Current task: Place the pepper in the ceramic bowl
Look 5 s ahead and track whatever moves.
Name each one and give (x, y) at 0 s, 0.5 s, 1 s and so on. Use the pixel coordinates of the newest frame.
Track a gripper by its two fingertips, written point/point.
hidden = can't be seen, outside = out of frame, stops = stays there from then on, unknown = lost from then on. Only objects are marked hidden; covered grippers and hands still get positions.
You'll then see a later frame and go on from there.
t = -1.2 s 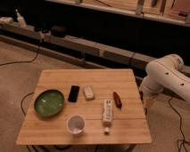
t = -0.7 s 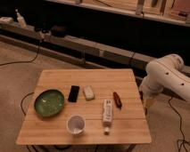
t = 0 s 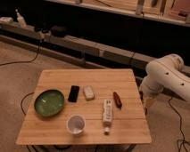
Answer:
robot's right gripper: (146, 108)/(142, 90) (146, 108)/(142, 90) (146, 108)/(142, 90) (146, 107)/(140, 89) (143, 107)/(130, 91) (141, 107)/(125, 93) (144, 104)/(128, 93) (141, 99)/(125, 93) (134, 98)/(119, 94) (128, 98)/(113, 95) (125, 101)/(113, 98)

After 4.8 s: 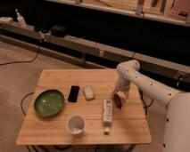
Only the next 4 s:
dark red pepper: (118, 100) (119, 101) (120, 100) (125, 90) (102, 78) (76, 82) (64, 91) (55, 100) (48, 107)
robot's right gripper: (127, 100)/(112, 96) (123, 102)/(114, 100) (126, 102)/(117, 99) (132, 94)/(122, 89) (108, 78)/(98, 74) (79, 82)/(69, 80) (63, 86)/(49, 86) (56, 91)/(32, 92) (64, 87)/(42, 87)

